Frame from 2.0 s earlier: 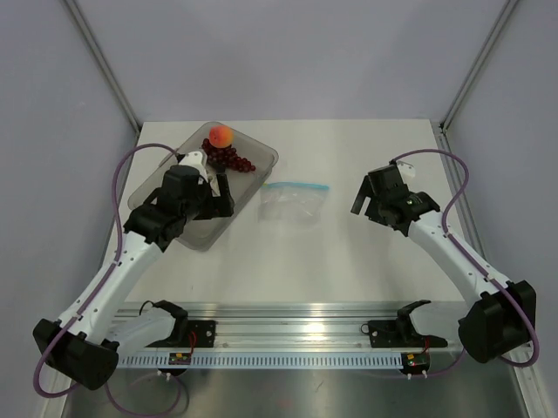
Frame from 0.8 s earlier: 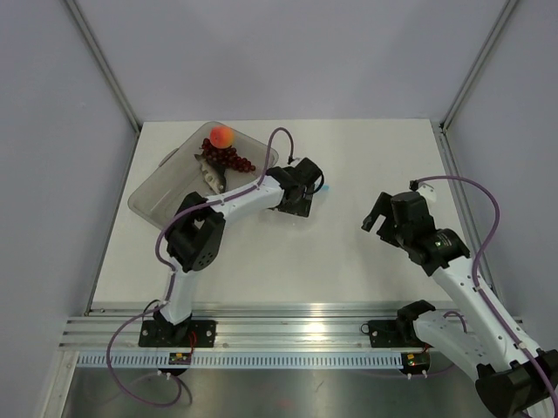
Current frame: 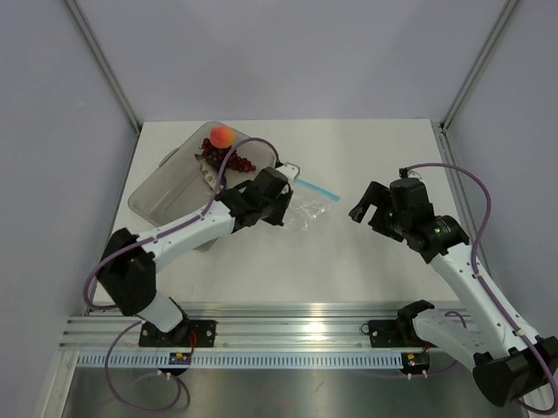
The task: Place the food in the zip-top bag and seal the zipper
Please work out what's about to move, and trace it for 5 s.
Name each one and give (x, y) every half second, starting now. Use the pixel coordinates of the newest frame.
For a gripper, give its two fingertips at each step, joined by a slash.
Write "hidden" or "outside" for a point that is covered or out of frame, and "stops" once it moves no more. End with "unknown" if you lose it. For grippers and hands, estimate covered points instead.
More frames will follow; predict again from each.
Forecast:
clear zip-top bag with blue zipper: (303, 204) (299, 208) (304, 210) (307, 211) (307, 212) (307, 212) (307, 213) (305, 219) (310, 222) (326, 223) (352, 218)
robot's left gripper: (282, 215)/(282, 215) (276, 222)/(276, 222) (285, 218)/(285, 218) (287, 218)/(288, 218) (287, 219)/(287, 219) (287, 219)/(288, 219) (287, 219)/(288, 220) (287, 220)/(287, 220) (289, 224)/(289, 224) (289, 222)/(290, 224) (298, 194)/(312, 209)
robot's right gripper: (351, 214)/(378, 226) (335, 196)/(356, 208) (324, 197)/(341, 208) (326, 196)/(342, 206) (325, 194)/(342, 205) (327, 193)/(343, 204) (324, 196)/(340, 206) (318, 205)/(331, 214) (317, 220)/(319, 221) (353, 215)/(353, 215) (367, 215)/(367, 215)

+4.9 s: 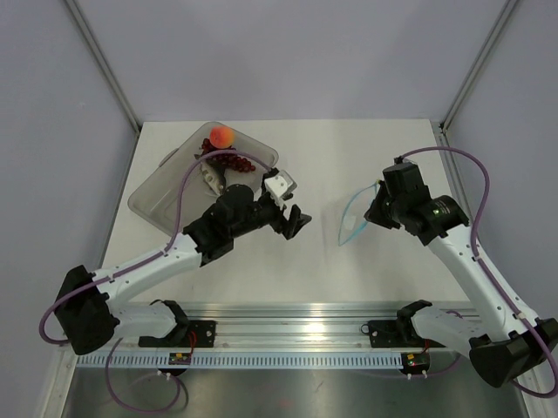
clear zip-top bag with blue zipper: (353, 218) (343, 220) (337, 224) (325, 224) (325, 225) (326, 226) (324, 219) (310, 215) stops
robot's left gripper: (293, 196)/(311, 216) (319, 200)/(339, 211) (327, 219)/(327, 219) (317, 218)/(317, 219) (318, 221)/(319, 221) (318, 222)/(318, 222) (307, 214)/(307, 214) (289, 217)/(290, 217) (254, 201)/(276, 200) (205, 178)/(226, 169) (206, 185)/(222, 176)
robot's right gripper: (367, 215)/(367, 215) (354, 215)/(354, 215) (350, 217)/(350, 217) (351, 219)/(358, 222) (337, 216)/(352, 223) (337, 225)/(337, 225) (348, 217)/(348, 217) (331, 212)/(331, 212) (323, 209)/(323, 209) stops

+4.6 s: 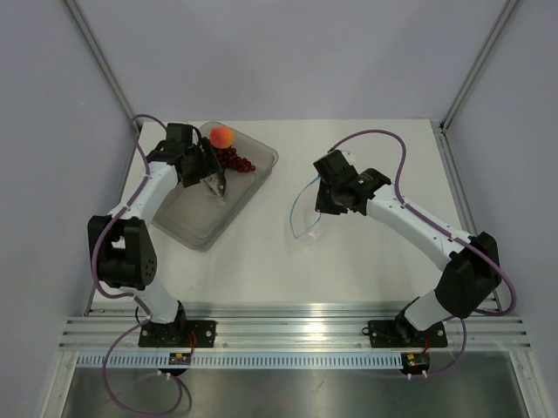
clear zip-top bag with blue zipper: (307, 214) (307, 215) (307, 216) (307, 217) (307, 218) (308, 219) (309, 219) (309, 220) (307, 221) (302, 216) (293, 203)
grey toy fish: (212, 175) (212, 176) (212, 176) (208, 181) (199, 186) (199, 201) (197, 201) (197, 200) (193, 192) (198, 181) (213, 169)
robot's left gripper: (200, 180)/(220, 170) (208, 184)/(222, 175) (210, 188)/(223, 180) (209, 192)/(218, 187) (197, 193)/(207, 188) (190, 203)/(212, 192) (181, 198)/(200, 187) (188, 204)/(200, 194) (192, 196)/(193, 195) (186, 177)/(188, 176) (208, 167)/(210, 166)
robot's right gripper: (320, 209)/(320, 209) (320, 210)/(320, 210) (319, 212)/(319, 212) (319, 212)/(319, 212) (319, 212)/(319, 212) (319, 214)/(319, 214) (321, 215)/(321, 215) (321, 216)/(321, 216) (321, 219)/(321, 219) (319, 220)/(319, 220) (298, 197)/(298, 197)

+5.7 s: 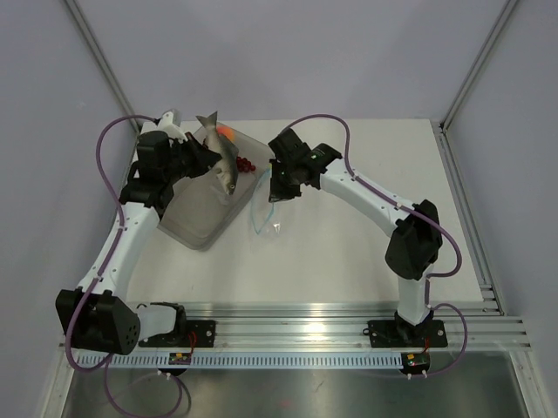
clear zip-top bag with blue zipper: (268, 208) (260, 206) (252, 204) (255, 203) (258, 199) (257, 199) (254, 199) (253, 201) (253, 207) (253, 211) (253, 211)
grey toy fish: (222, 157) (233, 161) (244, 165) (245, 170) (241, 173) (239, 173) (237, 172) (238, 171) (241, 170) stops
robot's left gripper: (217, 156)/(218, 155) (236, 158)/(237, 157) (239, 167)/(240, 166) (241, 179)/(242, 179) (239, 184)/(241, 184) (235, 183)/(237, 183) (233, 181)/(234, 181) (232, 178)/(233, 178) (236, 174)/(237, 174) (239, 181)/(240, 181) (239, 178)/(241, 178)
robot's right gripper: (271, 200)/(271, 200) (263, 196)/(263, 196) (259, 195)/(259, 195) (258, 193)/(258, 193) (256, 189)/(256, 189) (251, 187)/(251, 187) (250, 187)/(250, 187) (249, 190)/(249, 190) (250, 196)/(250, 196) (252, 203)/(252, 203) (253, 201)/(253, 201)

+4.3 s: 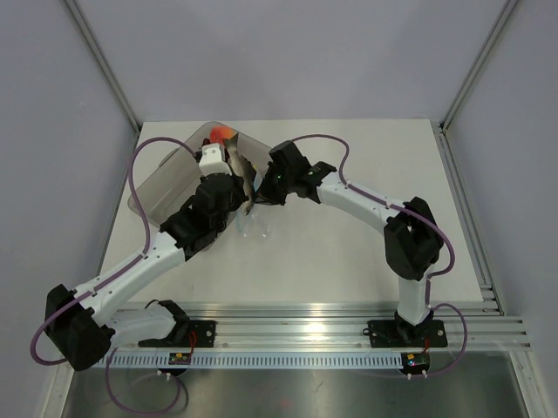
clear zip-top bag with blue zipper: (253, 211) (253, 211) (254, 211) (257, 206) (266, 197) (265, 204) (261, 199) (254, 178) (249, 196) (255, 200) (262, 203)
grey toy fish: (242, 173) (243, 173) (244, 172) (242, 172) (248, 185) (248, 190) (243, 199) hidden hidden hidden hidden
robot's left gripper: (239, 179)/(240, 179) (239, 179)/(240, 179) (240, 176)/(242, 176) (239, 179)/(241, 178) (245, 187)/(246, 187) (242, 193)/(248, 193) (233, 198)/(250, 197) (222, 186)/(245, 184) (204, 184)/(224, 178) (215, 193)/(235, 188) (233, 206)/(245, 203)
robot's right gripper: (252, 201)/(252, 201) (253, 201)/(253, 201) (254, 199)/(254, 199) (255, 194)/(255, 194) (243, 176)/(243, 176) (247, 187)/(247, 187) (241, 184)/(241, 184) (236, 174)/(236, 174) (237, 179)/(237, 179) (245, 189)/(245, 189) (250, 189)/(250, 189)

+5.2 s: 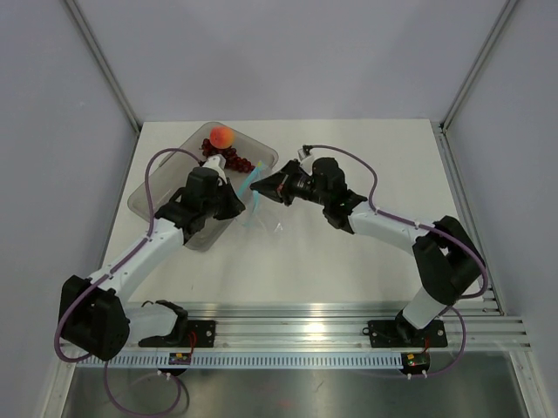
clear zip-top bag with blue zipper: (262, 203) (272, 206) (282, 210) (280, 207) (281, 211) (282, 211) (282, 208) (282, 207) (285, 210) (278, 208) (265, 204)
robot's left gripper: (242, 206)/(243, 206) (257, 194)/(258, 194) (269, 203)/(269, 203) (268, 203)/(268, 203) (267, 200)/(267, 200) (268, 199)/(269, 199) (269, 201)/(269, 201) (271, 203)/(271, 203) (267, 208)/(273, 208) (228, 200)/(258, 196) (201, 204)/(229, 192)
robot's right gripper: (252, 186)/(252, 186) (298, 209)/(298, 209) (301, 214)/(310, 217) (284, 201)/(284, 201) (271, 223)/(271, 223) (290, 220)/(290, 220) (282, 207)/(289, 208) (288, 197)/(308, 202) (300, 215)/(300, 215) (303, 209)/(303, 209) (294, 208)/(294, 208)

